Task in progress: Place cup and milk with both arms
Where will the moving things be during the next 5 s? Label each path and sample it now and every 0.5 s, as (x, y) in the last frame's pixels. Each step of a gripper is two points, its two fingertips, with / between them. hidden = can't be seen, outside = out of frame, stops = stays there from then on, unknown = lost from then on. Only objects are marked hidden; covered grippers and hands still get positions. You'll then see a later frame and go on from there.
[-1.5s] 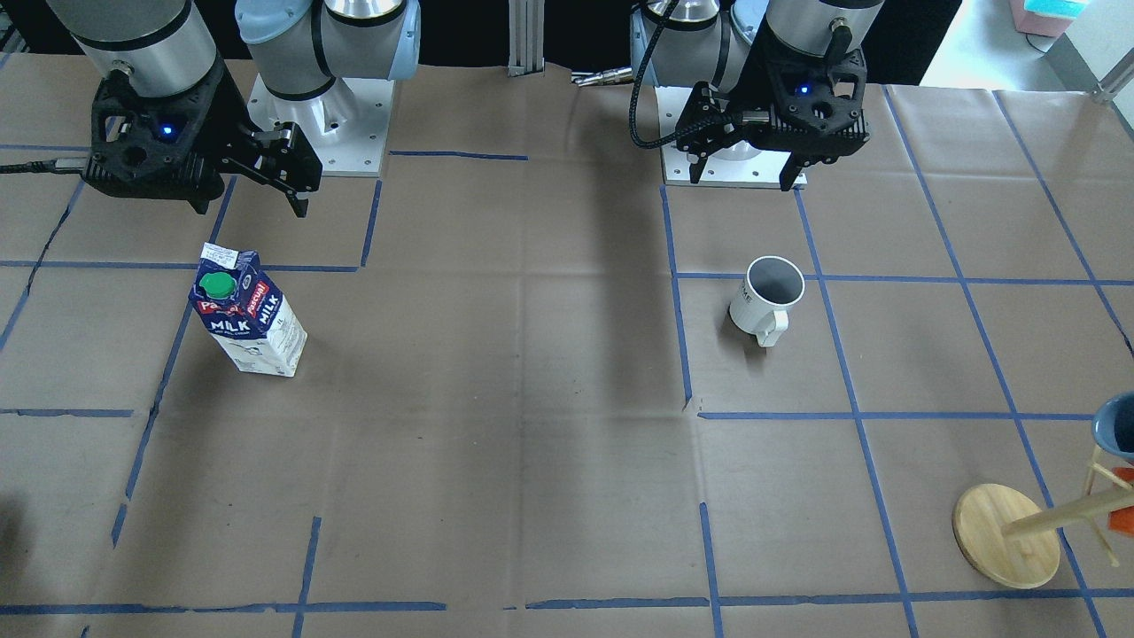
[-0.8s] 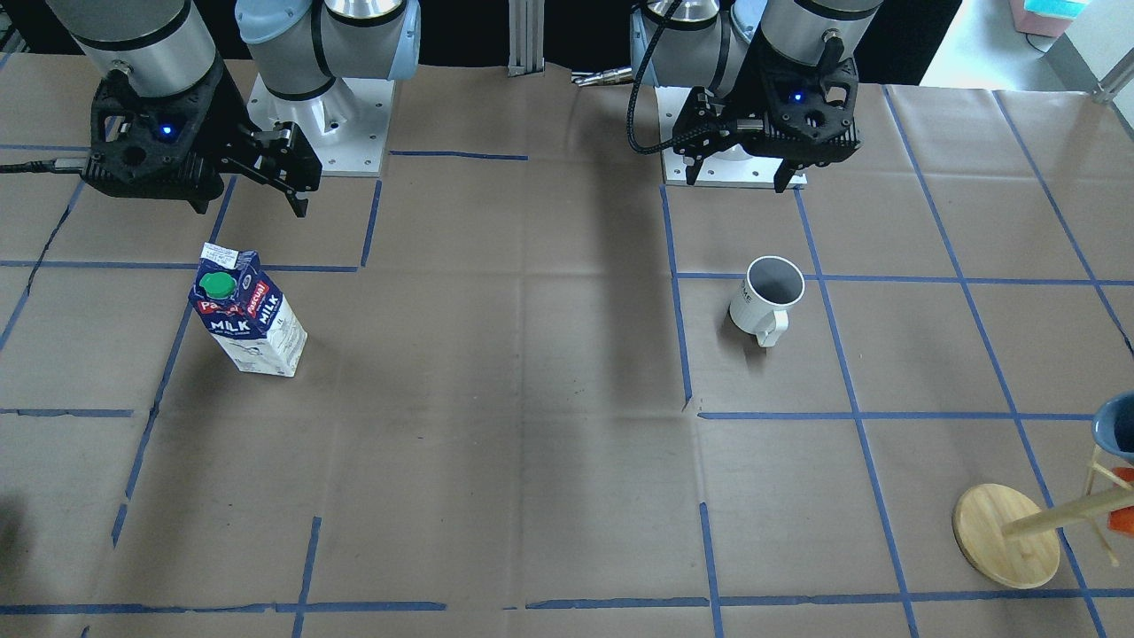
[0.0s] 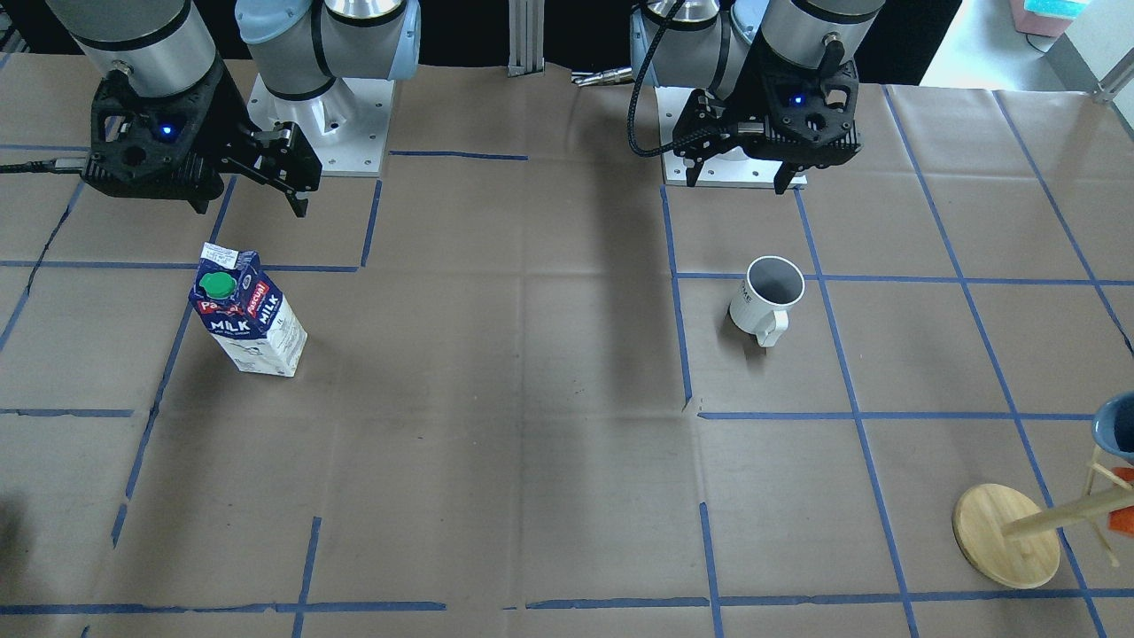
robot's left gripper: (772, 189)/(692, 182) (797, 184)/(714, 181) (825, 194)/(743, 199) (839, 205)/(765, 213) (853, 232)/(787, 235) (827, 260)/(768, 261) (825, 278)/(768, 276) (833, 285)/(778, 283) (827, 287)/(773, 285) (815, 281)/(773, 280) (802, 287)/(800, 287)

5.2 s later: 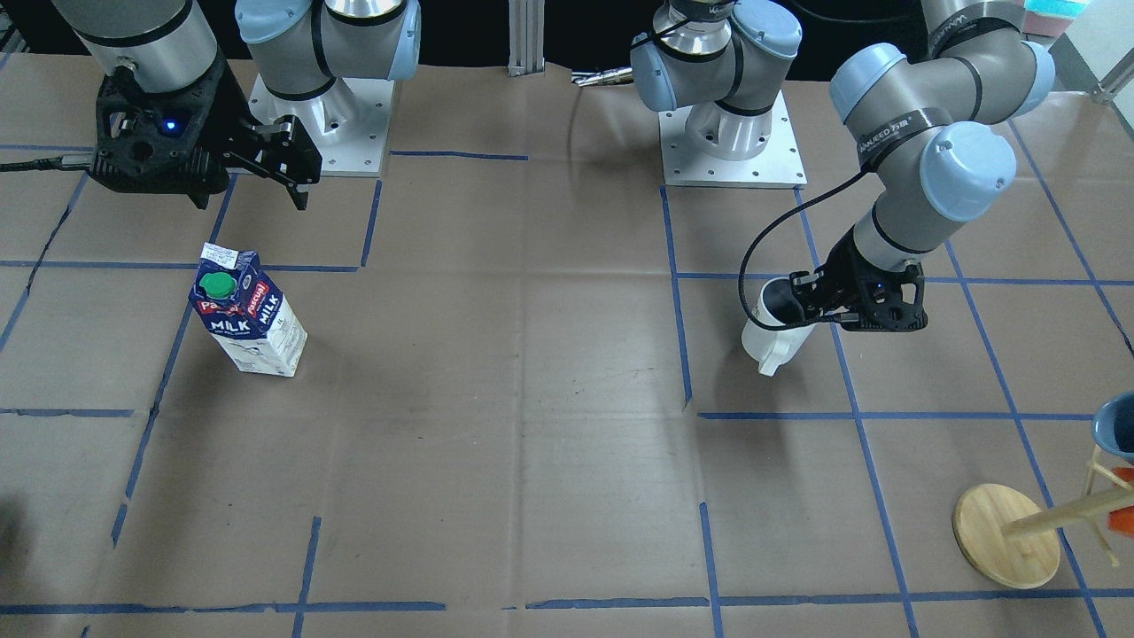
white mug: (778, 324) (688, 403) (598, 482) (577, 499) (574, 496) stops
robot's left gripper: (810, 311)/(808, 311) (744, 405)/(741, 405) (636, 478)/(633, 478) (610, 484)/(607, 484) (608, 478)/(605, 479) (601, 471)/(598, 472) (598, 466)/(594, 467) (626, 453)/(571, 468) (641, 436)/(572, 454) (671, 390)/(599, 404) (714, 317)/(639, 323)
robot's right gripper: (301, 206)/(210, 204) (301, 205)/(210, 203) (301, 206)/(210, 204) (301, 206)/(210, 204) (301, 206)/(210, 203) (301, 206)/(210, 204) (301, 206)/(210, 204) (301, 206)/(210, 203) (299, 208)/(209, 205) (288, 206)/(197, 205) (220, 203)/(127, 205)

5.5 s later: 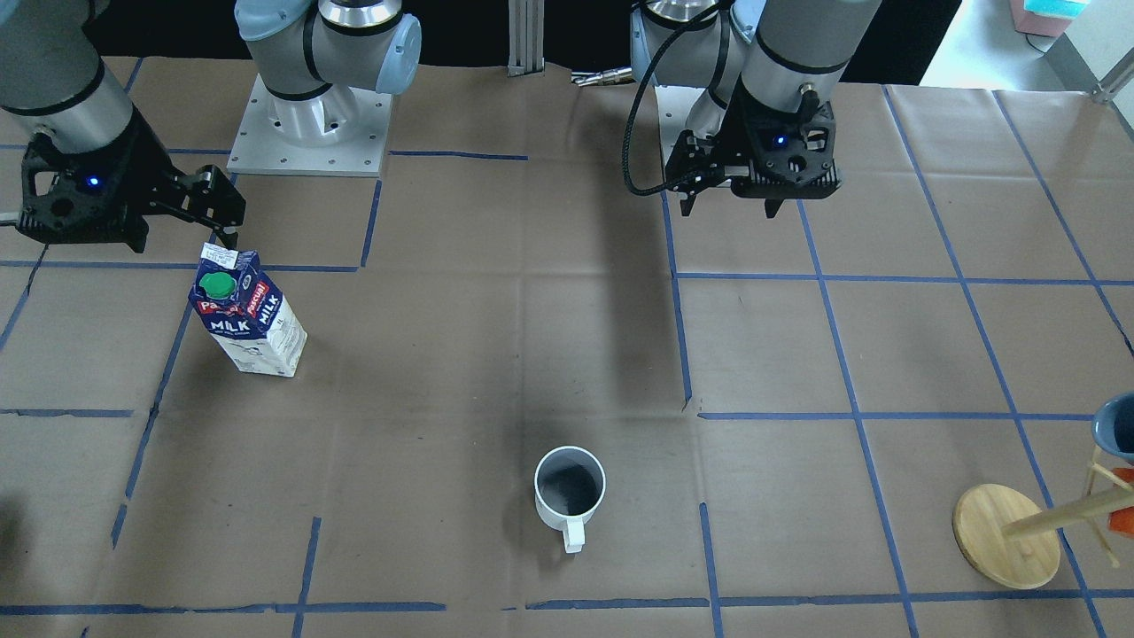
blue and white milk carton: (248, 314) (248, 314) (248, 314) (245, 316) (230, 327) (215, 338) (252, 365) (344, 408) (420, 443) (454, 455) (487, 467)
robot's left gripper: (761, 219)/(684, 217) (797, 162)/(721, 163) (801, 149)/(725, 150) (800, 154)/(724, 155) (797, 155)/(722, 156) (795, 156)/(719, 156) (792, 156)/(717, 156) (805, 158)/(732, 161) stops
robot's right gripper: (231, 246)/(145, 247) (248, 279)/(169, 280) (270, 284)/(196, 286) (260, 298)/(198, 298) (243, 318)/(194, 319) (218, 312)/(169, 312) (228, 315)/(176, 317) (335, 376)/(283, 377) (442, 436)/(392, 434) (490, 462)/(441, 455) (514, 463)/(464, 456)

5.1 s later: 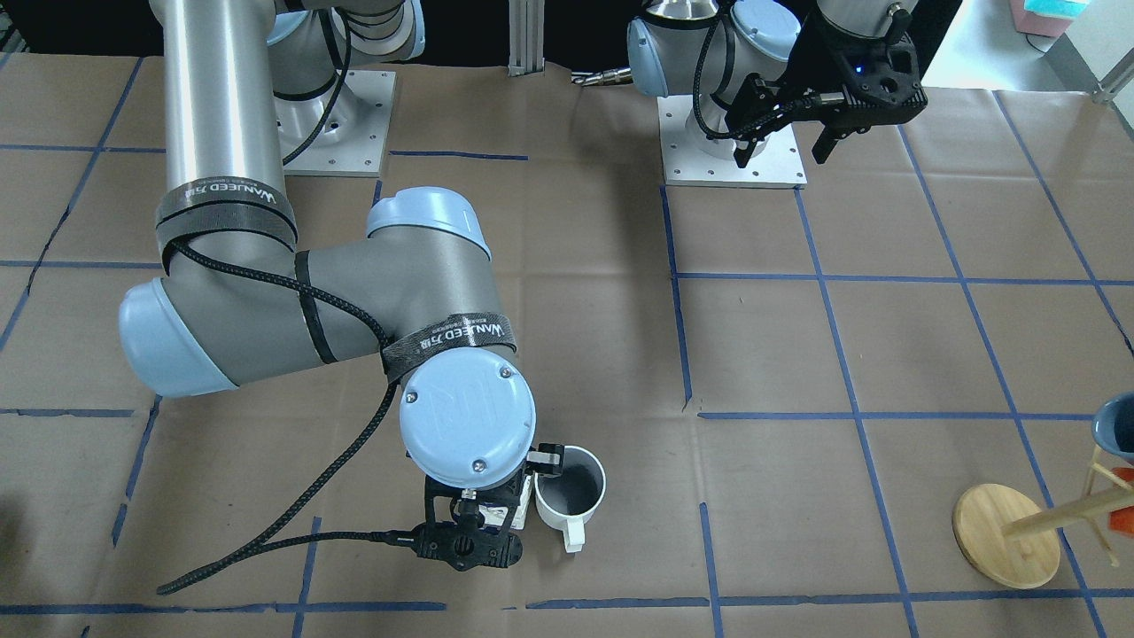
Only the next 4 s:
robot's right gripper: (517, 463)/(461, 456) (509, 457)/(426, 451) (434, 376)/(338, 377) (327, 249)/(232, 252) (330, 179)/(243, 178) stops

